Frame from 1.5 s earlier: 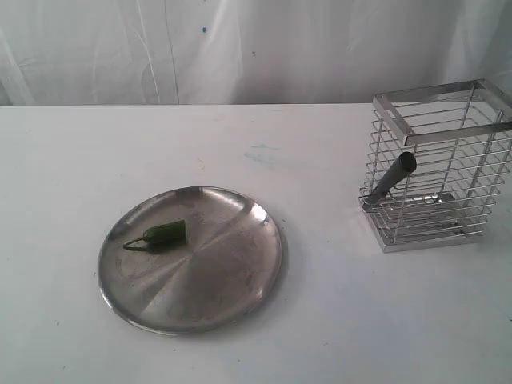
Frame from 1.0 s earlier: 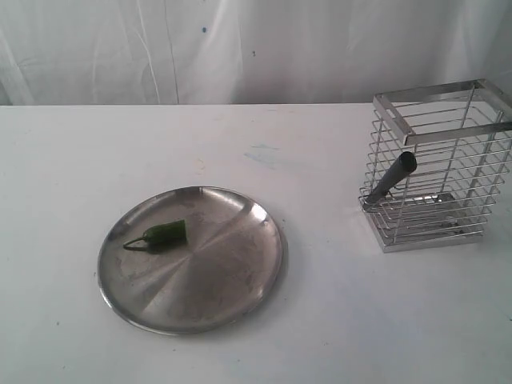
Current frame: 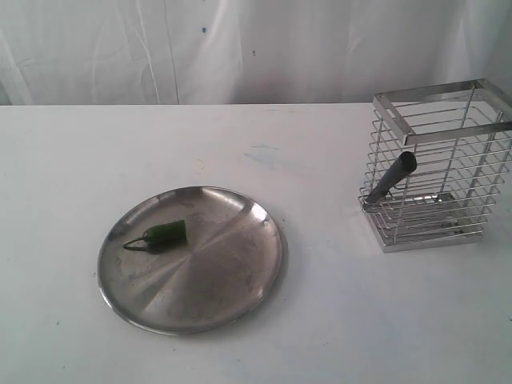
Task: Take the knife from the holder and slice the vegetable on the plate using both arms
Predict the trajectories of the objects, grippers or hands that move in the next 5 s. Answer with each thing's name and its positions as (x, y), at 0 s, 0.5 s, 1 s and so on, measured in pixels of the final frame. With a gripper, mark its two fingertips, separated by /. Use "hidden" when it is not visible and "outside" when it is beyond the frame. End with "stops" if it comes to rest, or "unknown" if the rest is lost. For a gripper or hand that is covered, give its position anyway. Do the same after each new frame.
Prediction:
black knife: (389, 181) (389, 181) (389, 181) (389, 181) (389, 181) (389, 181) (388, 180) (383, 177) (379, 174) (419, 148) (415, 108)
metal wire holder: (437, 166) (437, 166) (437, 166) (437, 166) (437, 166) (437, 166) (436, 165) (429, 164) (412, 163) stops
robot's right gripper: outside outside outside outside (462, 303)/(463, 303) (398, 244)/(463, 225) (353, 176)/(412, 178) (370, 174)/(392, 175) (382, 165)/(399, 165) (434, 142)/(453, 139) (477, 89)/(497, 90)

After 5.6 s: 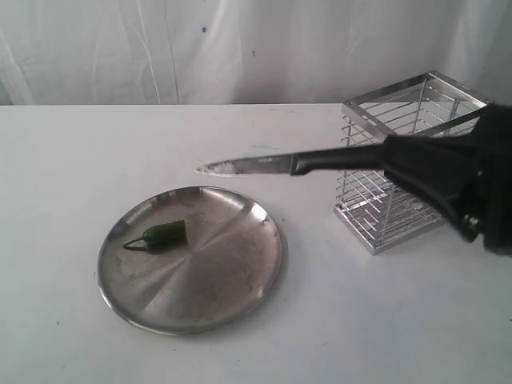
black knife: (299, 163) (300, 182) (300, 201) (280, 218) (247, 234) (228, 215) (220, 202) (218, 166) (213, 126) (206, 160) (204, 205)
green pepper piece: (162, 234) (162, 234) (162, 234) (162, 234) (162, 234) (162, 234) (162, 234) (159, 224) (158, 216) (160, 227) (159, 223)
metal wire holder: (409, 162) (409, 162) (409, 162) (409, 162) (409, 162) (409, 162) (411, 161) (418, 157) (426, 152) stops
robot's right gripper: (378, 151)/(384, 165) (360, 192)/(371, 197) (347, 202)/(359, 196) (310, 235)/(320, 226) (289, 239)/(298, 228) (276, 180)/(286, 187) (241, 188)/(249, 196) (265, 142)/(272, 148) (254, 57)/(258, 62) (235, 126)/(242, 128) (243, 198)/(253, 202)

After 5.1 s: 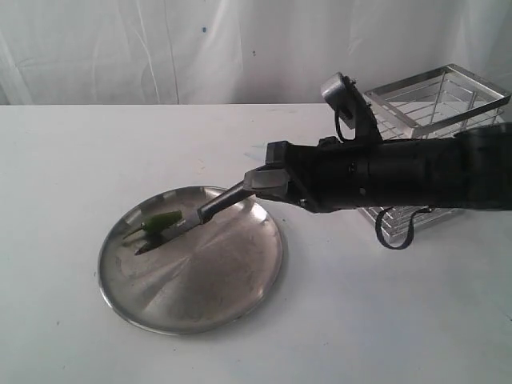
black knife: (204, 214) (204, 236) (203, 258) (210, 258) (211, 257) (211, 257) (211, 257) (211, 257) (211, 257) (213, 251) (217, 236)
green pepper piece: (158, 222) (156, 223) (154, 224) (154, 224) (154, 224) (154, 224) (154, 224) (154, 224) (154, 224) (156, 221) (161, 212)
robot's right gripper: (241, 185)/(251, 190) (233, 230)/(242, 238) (249, 249)/(267, 255) (259, 263)/(281, 267) (273, 297)/(298, 294) (251, 204)/(279, 204) (281, 244)/(304, 232) (267, 269)/(284, 251) (272, 272)/(288, 252) (276, 275)/(287, 261) (278, 272)/(286, 263)

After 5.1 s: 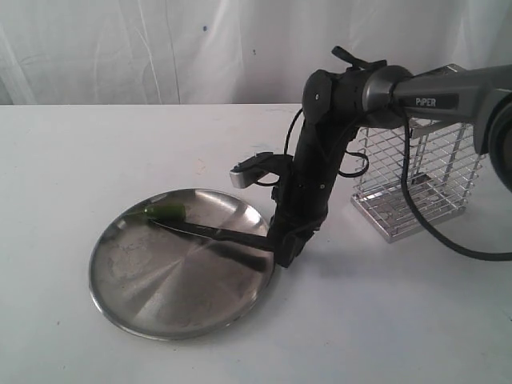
black knife: (218, 234) (226, 236) (235, 263) (236, 280) (233, 285) (230, 289) (228, 291) (220, 299) (216, 300) (218, 296) (221, 292)
robot's right gripper: (279, 269)/(287, 259) (284, 262)/(292, 252) (286, 306)/(300, 300) (251, 329)/(267, 328) (262, 338)/(278, 336) (269, 353)/(286, 350) (269, 352)/(285, 349) (269, 352)/(286, 349) (269, 352)/(286, 349) (266, 344)/(283, 341) (234, 316)/(252, 318)

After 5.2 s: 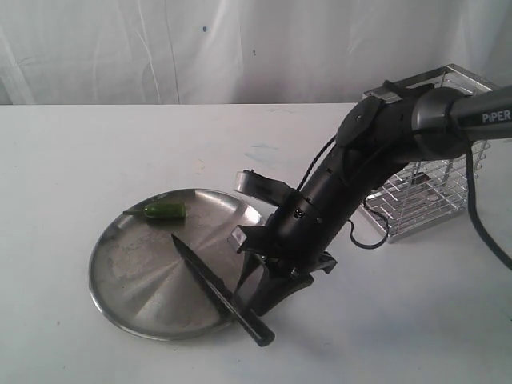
black knife: (222, 290) (220, 293) (219, 294) (219, 294) (219, 294) (219, 294) (216, 293) (212, 292) hidden (241, 214) (255, 180)
robot's right gripper: (233, 312)/(250, 314) (178, 333)/(196, 320) (235, 312)/(244, 290) (204, 362)/(217, 325) (217, 365)/(242, 309) (230, 347)/(256, 297) (254, 339)/(275, 289) (267, 322)/(273, 307) (252, 296)/(262, 279) (279, 281)/(292, 273) (258, 227)/(269, 224)

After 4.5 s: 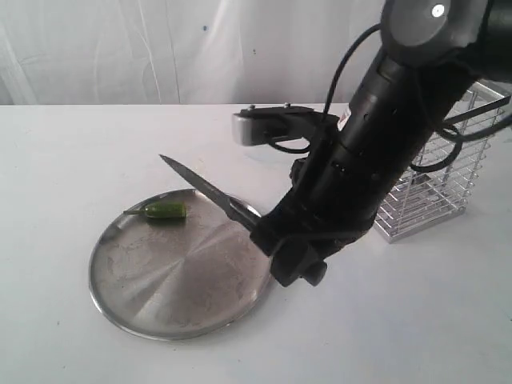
black knife: (241, 214) (255, 180) (247, 204) (258, 247) (259, 239) (260, 232) (260, 228) stops
green pepper piece: (162, 210) (162, 210) (162, 210) (162, 210) (162, 210) (162, 210) (161, 211) (160, 211) (158, 222) (154, 240) (150, 258)
robot's left gripper: outside outside (3, 316)/(4, 314) outside outside/(5, 0) (145, 228)/(144, 234) (160, 189)/(164, 220) (174, 198)/(173, 228) (170, 193)/(172, 211) (173, 226)/(178, 240) (158, 244)/(167, 257)
robot's right gripper: (279, 281)/(292, 273) (258, 227)/(269, 224) (265, 272)/(276, 269) (279, 319)/(290, 316) (272, 295)/(284, 293) (274, 298)/(285, 295) (273, 299)/(284, 297) stops

